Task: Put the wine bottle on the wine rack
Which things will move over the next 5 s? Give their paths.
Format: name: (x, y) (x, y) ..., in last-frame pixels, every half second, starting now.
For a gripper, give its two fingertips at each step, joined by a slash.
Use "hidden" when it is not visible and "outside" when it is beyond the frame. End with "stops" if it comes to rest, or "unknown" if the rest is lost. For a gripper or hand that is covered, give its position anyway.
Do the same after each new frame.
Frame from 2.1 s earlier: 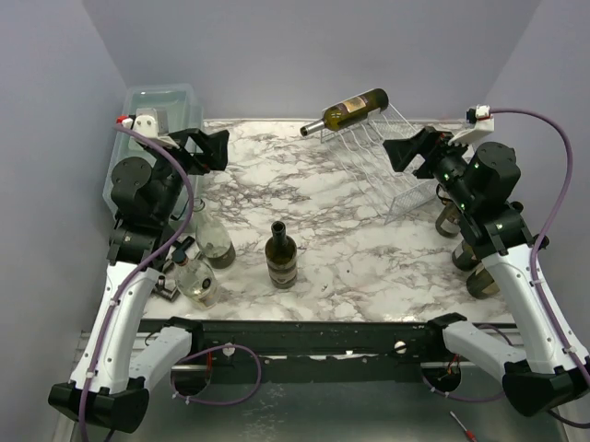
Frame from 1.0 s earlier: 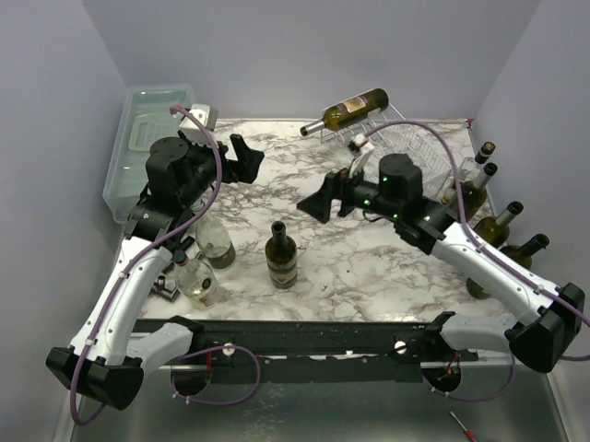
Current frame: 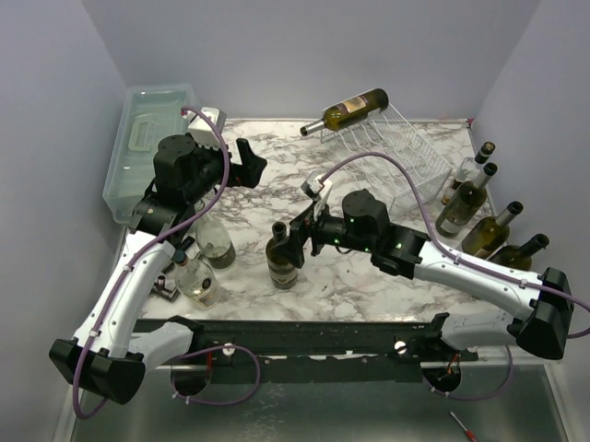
dark green wine bottle: (281, 258) (282, 258) (282, 258) (286, 251) (290, 245) hidden (299, 175) (303, 160) (307, 150) (318, 146) (332, 142)
robot's left gripper: (233, 153)/(265, 160) (236, 154)/(268, 161) (231, 153)/(264, 159) (226, 151)/(261, 156) (203, 149)/(241, 150) (193, 150)/(232, 150) (187, 150)/(227, 149) stops
robot's right gripper: (271, 249)/(289, 224) (264, 243)/(287, 222) (266, 234)/(282, 222) (269, 225)/(277, 219) (275, 208)/(283, 202) (268, 191)/(274, 184) (265, 176)/(268, 169) (266, 162)/(267, 155) (269, 159)/(269, 152) (280, 155)/(280, 148) (298, 152)/(297, 146)

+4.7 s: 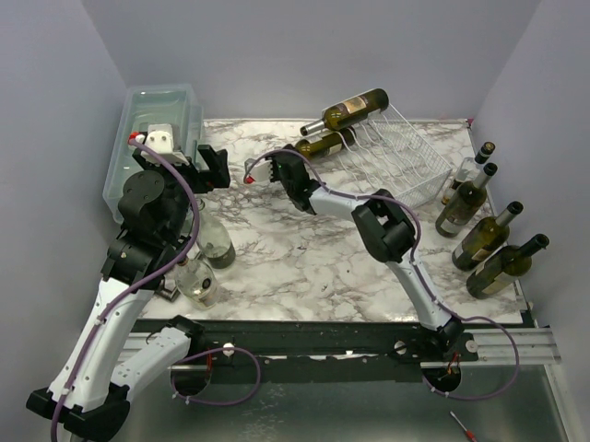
dark green wine bottle: (324, 145) (336, 140) (343, 137) (347, 136) stops
robot's right gripper: (288, 152)/(288, 146) (301, 151)/(301, 145) (311, 148)/(310, 142) (313, 146)/(312, 140) (317, 146)/(317, 137) (312, 165)/(311, 142) (280, 208)/(292, 182) (264, 213)/(287, 196) (242, 232)/(258, 214) (230, 237)/(247, 216) (281, 207)/(310, 190)

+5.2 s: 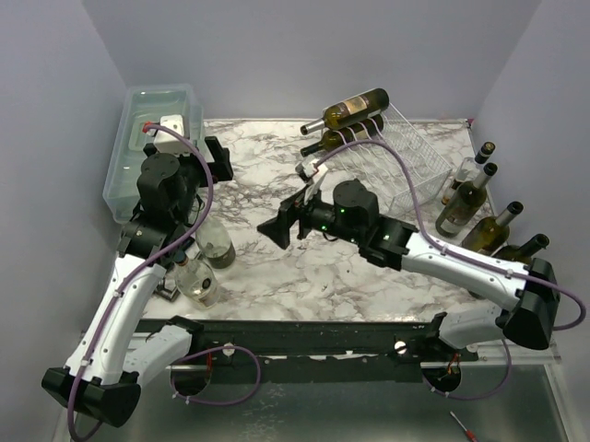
clear bottle with dark label: (213, 239) (213, 239) (213, 239) (211, 239) (221, 234) hidden hidden hidden hidden (369, 117) (380, 112)
robot's left gripper: (187, 152)/(225, 148) (173, 152)/(213, 146) (166, 154)/(206, 145) (160, 154)/(200, 144) (160, 155)/(199, 144) (161, 155)/(201, 144) (161, 155)/(201, 145) (162, 156)/(202, 146) (163, 157)/(203, 147) (169, 157)/(208, 147) (173, 157)/(212, 148)
robot's right gripper: (258, 226)/(280, 204) (210, 232)/(228, 212) (186, 221)/(202, 208) (192, 214)/(201, 207) (202, 208)/(212, 202) (250, 191)/(260, 184) (288, 154)/(298, 147) (295, 101)/(306, 93) (303, 105)/(311, 96) (315, 101)/(320, 92) (332, 101)/(337, 92)

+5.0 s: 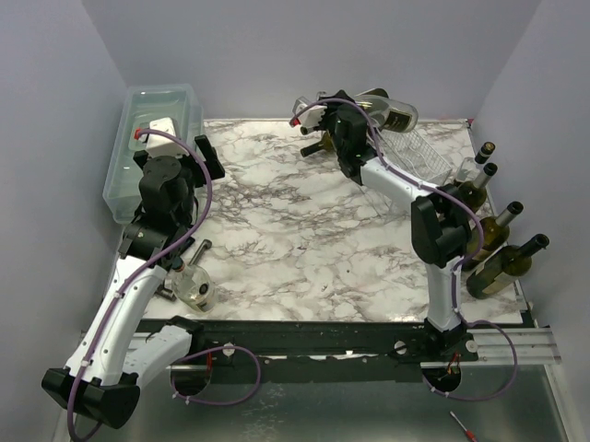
clear bottle with dark label: (380, 111) (372, 111) (371, 118) (371, 124) stops
robot's right gripper: (332, 101)/(337, 92) (328, 106)/(331, 97) (326, 118)/(328, 109) (327, 128)/(328, 120) (330, 142)/(332, 126) (331, 158)/(334, 135) (332, 172)/(340, 149) (285, 195)/(309, 169) (243, 254)/(253, 233) (206, 291)/(218, 263) (176, 296)/(191, 263)

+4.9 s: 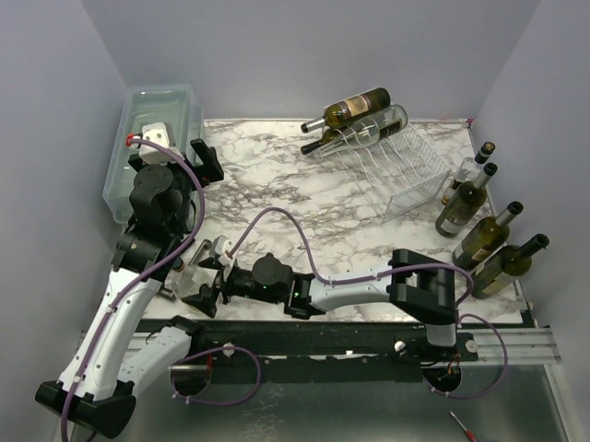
clear bottle with dark cap: (193, 285) (193, 285) (194, 285) (211, 278) hidden hidden hidden hidden (376, 139) (394, 135) (396, 141)
robot's right gripper: (182, 297)/(197, 265) (163, 280)/(181, 252) (166, 274)/(179, 256) (187, 258)/(198, 246) (223, 243)/(233, 232) (264, 212)/(275, 202) (284, 168)/(296, 159) (320, 120)/(332, 111) (334, 124)/(341, 113) (353, 123)/(357, 112) (355, 137)/(358, 127)

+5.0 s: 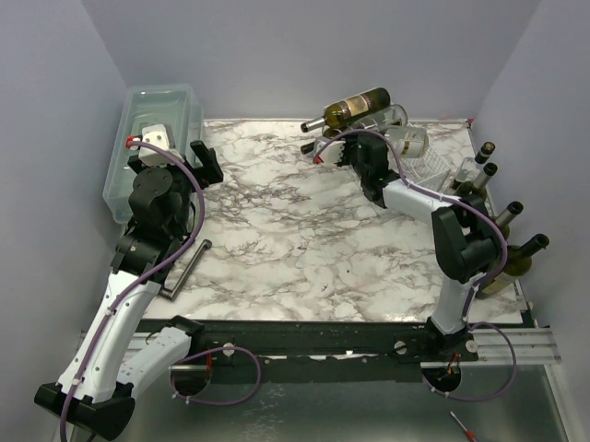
clear bottle with dark cap: (396, 141) (396, 140) (394, 143) (389, 147) stops
robot's left gripper: (172, 157)/(211, 149) (172, 157)/(211, 149) (172, 157)/(211, 149) (171, 157)/(210, 149) (169, 157)/(208, 149) (168, 157)/(208, 149) (168, 157)/(208, 148) (173, 157)/(212, 149) (176, 157)/(215, 150) (180, 157)/(219, 150) (190, 158)/(229, 153)
robot's right gripper: (355, 137)/(358, 127) (356, 138)/(357, 128) (354, 141)/(355, 132) (352, 150)/(354, 140) (356, 159)/(360, 140) (356, 172)/(362, 147) (355, 174)/(363, 146) (353, 161)/(379, 136) (394, 120)/(436, 119) (451, 121)/(489, 138) (478, 149)/(511, 172)

